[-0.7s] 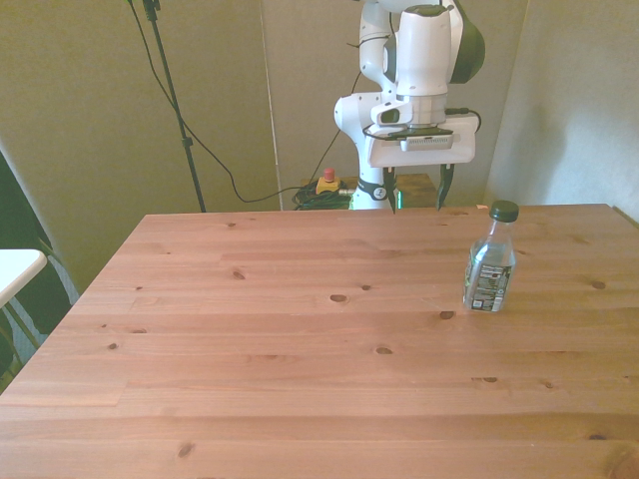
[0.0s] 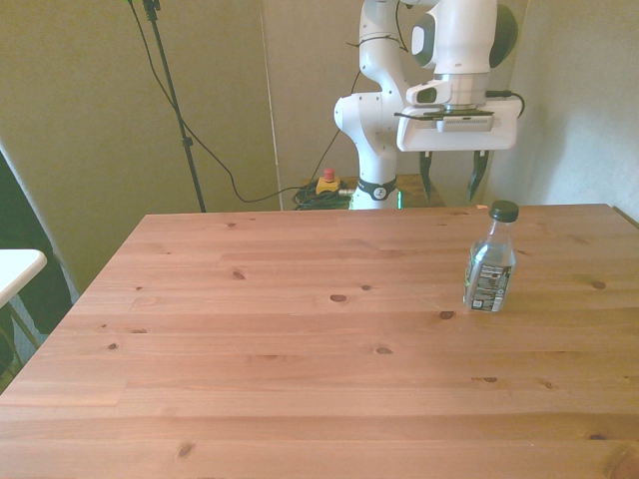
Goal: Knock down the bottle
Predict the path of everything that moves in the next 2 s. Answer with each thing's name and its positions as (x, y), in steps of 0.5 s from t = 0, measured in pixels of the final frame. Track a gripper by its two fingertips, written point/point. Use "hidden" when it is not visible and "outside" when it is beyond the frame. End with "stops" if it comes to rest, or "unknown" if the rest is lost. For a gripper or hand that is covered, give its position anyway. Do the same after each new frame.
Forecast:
clear plastic bottle with dark green cap: (491, 260) (491, 260) (491, 260) (495, 268) (498, 274)
robot gripper: (429, 201)/(470, 201) (461, 207)/(485, 208) (488, 214)/(495, 215) (496, 235)/(499, 235) (497, 249)/(500, 249)

